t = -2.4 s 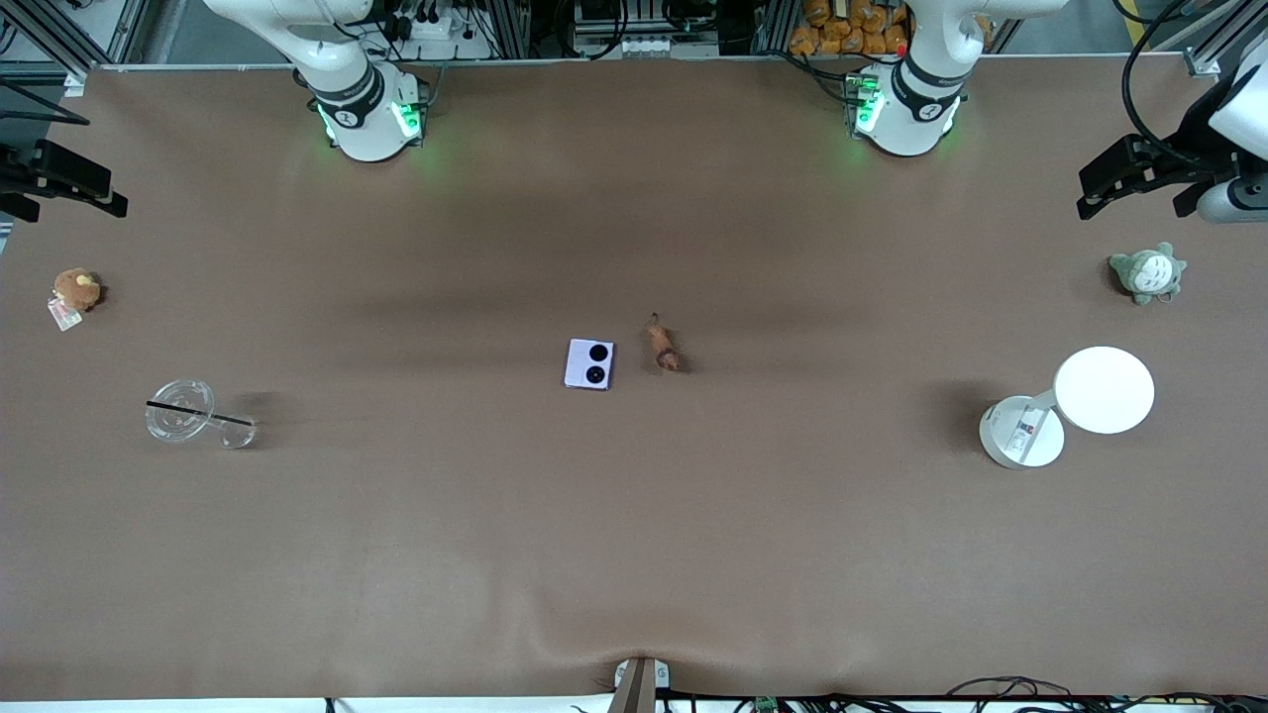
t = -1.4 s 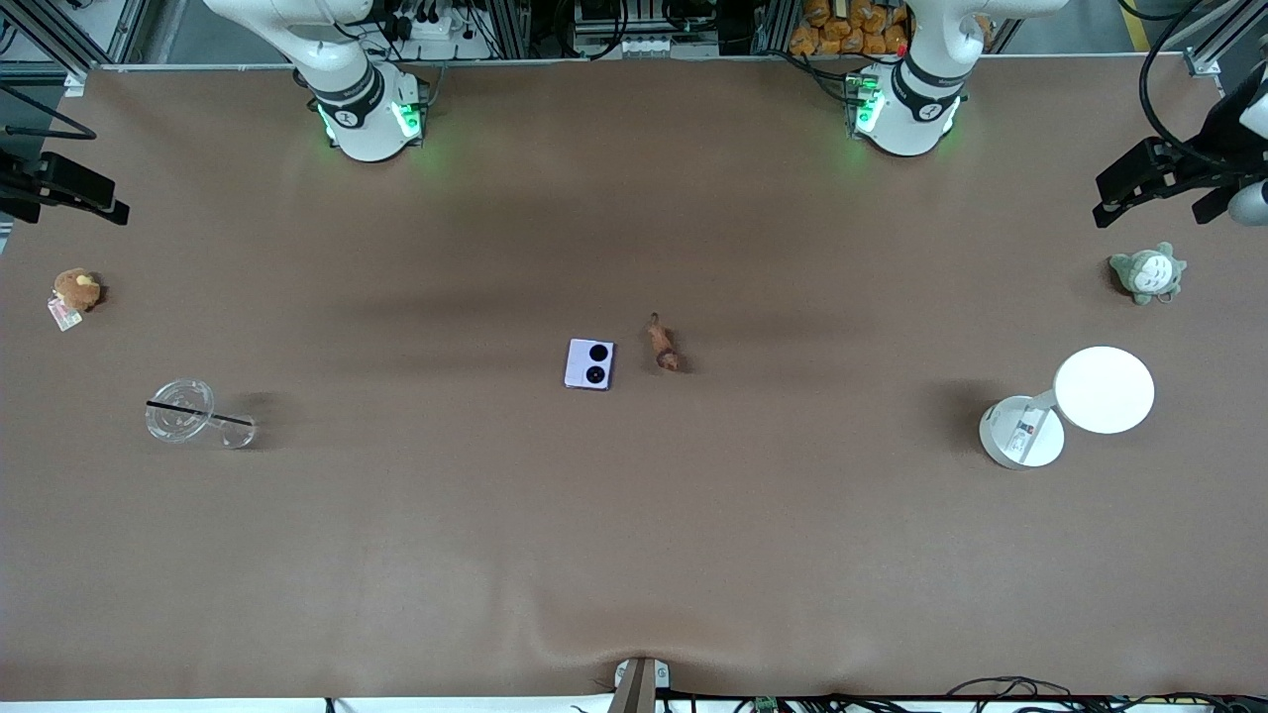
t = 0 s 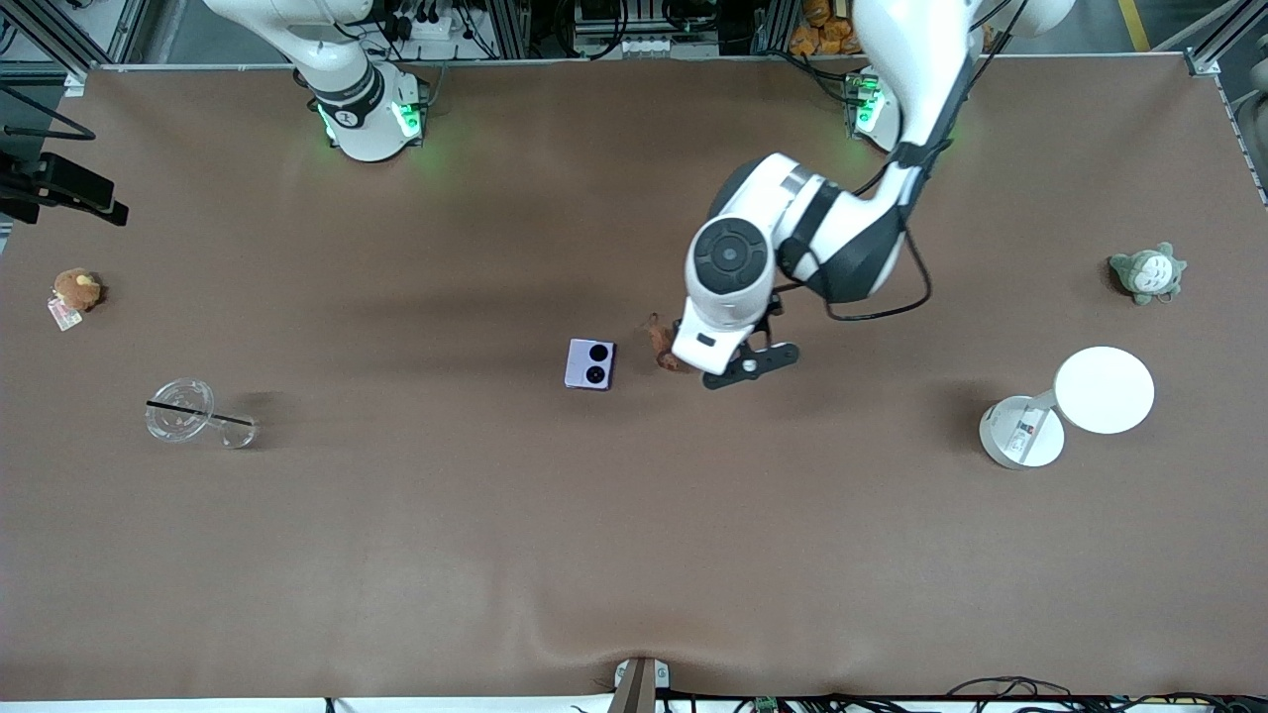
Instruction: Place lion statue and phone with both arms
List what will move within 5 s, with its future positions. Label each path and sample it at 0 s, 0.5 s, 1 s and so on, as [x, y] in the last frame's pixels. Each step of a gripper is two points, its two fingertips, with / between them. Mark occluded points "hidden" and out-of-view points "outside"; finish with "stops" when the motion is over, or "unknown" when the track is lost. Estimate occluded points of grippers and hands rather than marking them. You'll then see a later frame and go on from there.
brown lion statue: [662, 345] hidden hidden hidden hidden hidden hidden hidden hidden hidden [959, 438]
robot's left gripper: [700, 340]/[755, 321] [640, 354]/[689, 331] [628, 353]/[675, 331] [637, 357]/[678, 337] [657, 360]/[675, 352] [737, 387]/[757, 381] [838, 422]/[860, 417] [891, 424]/[912, 421] [921, 435]/[943, 432] [944, 442]/[966, 441] [946, 443]/[976, 441]
robot's right gripper: [41, 216]/[124, 218] [42, 216]/[124, 218] [43, 217]/[125, 218] [54, 224]/[135, 225] [95, 244]/[175, 242] [237, 301]/[311, 304] [380, 362]/[446, 365] [496, 365]/[552, 366] [559, 362]/[611, 356] [555, 366]/[606, 363] [558, 367]/[608, 367]

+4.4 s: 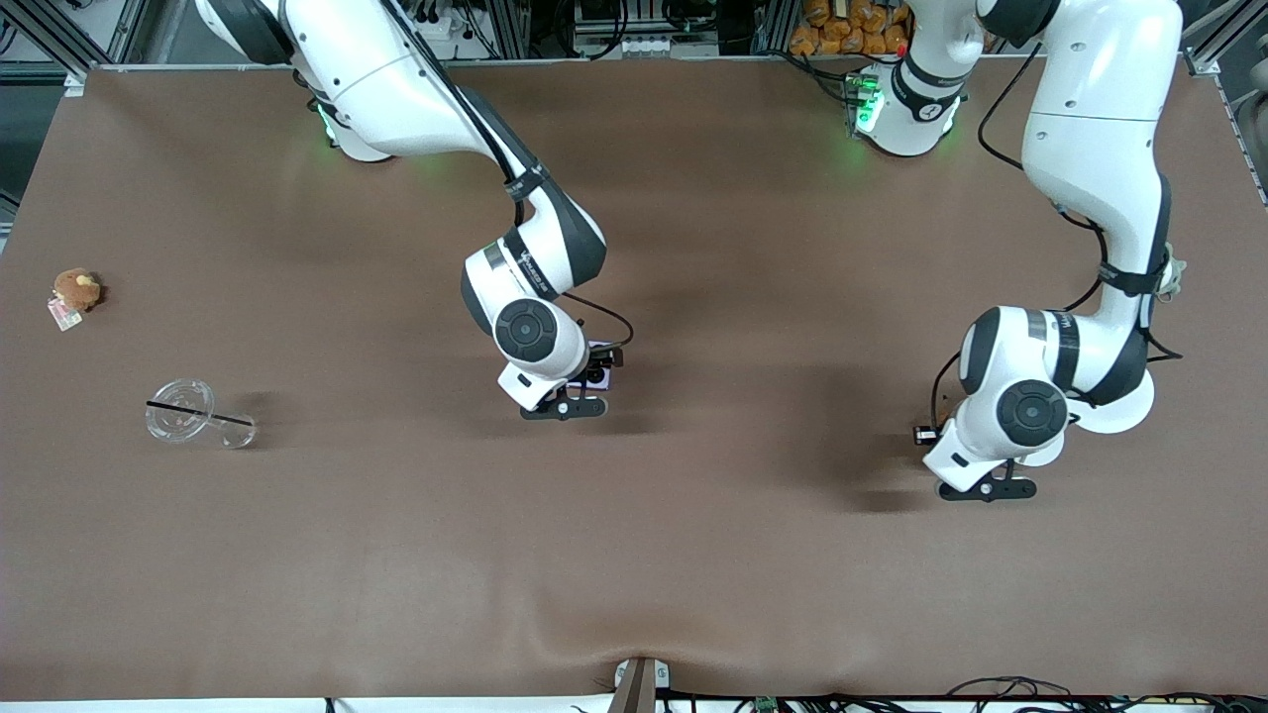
lavender flip phone: [588, 364] [588, 364] [588, 365] [555, 378] [521, 392] [457, 408] [348, 389] [297, 379] [288, 379] [284, 386] [283, 390]
robot's left gripper: [939, 441]/[960, 439] [950, 443]/[974, 441] [934, 448]/[992, 445] [950, 419]/[1017, 416] [988, 366]/[1067, 361] [1039, 315]/[1127, 307] [1085, 270]/[1175, 262] [1095, 241]/[1182, 234] [1096, 231]/[1183, 224] stops
robot's right gripper: [555, 366]/[606, 362] [556, 367]/[606, 366] [566, 363]/[616, 364] [567, 358]/[616, 359] [565, 361]/[608, 362] [431, 393]/[480, 402] [291, 378]/[341, 383] [281, 365]/[327, 370] [265, 373]/[309, 375] [265, 381]/[308, 382] [262, 384]/[306, 385]

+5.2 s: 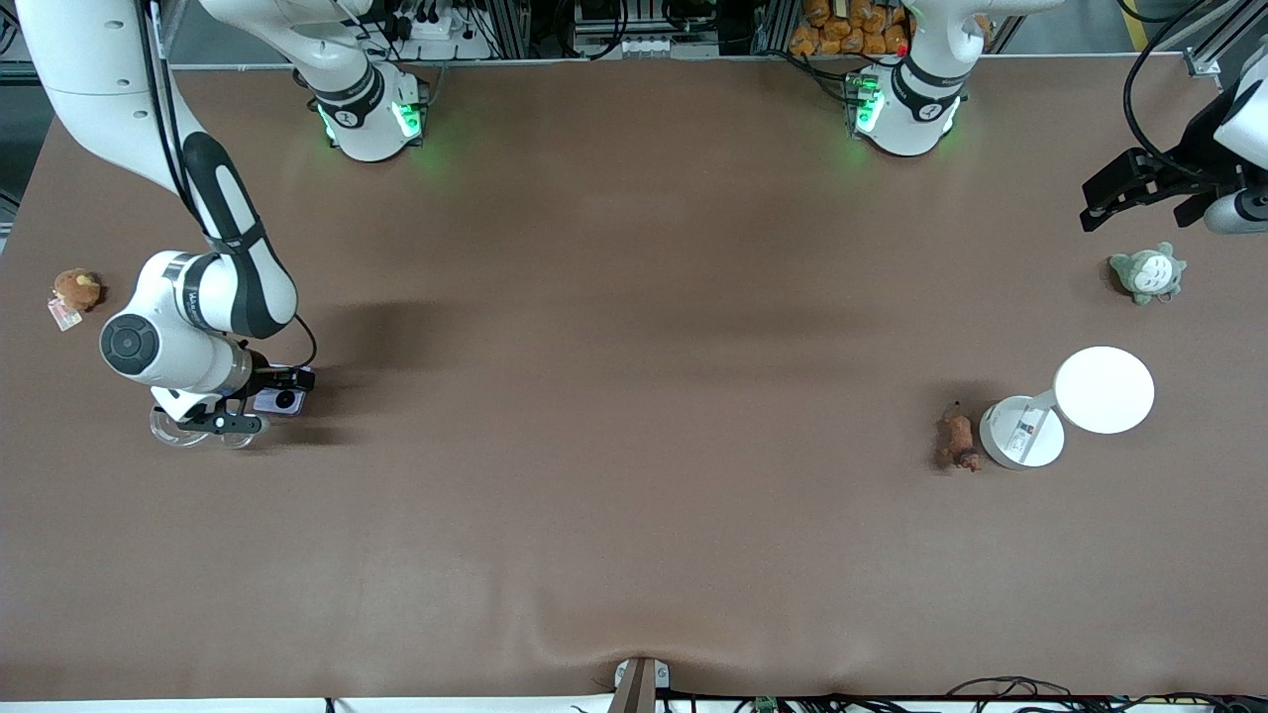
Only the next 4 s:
robot's right gripper: [262, 383]/[306, 385] [249, 385]/[300, 387] [203, 384]/[260, 385] [134, 334]/[202, 327] [57, 255]/[138, 244] [35, 242]/[116, 233] stops

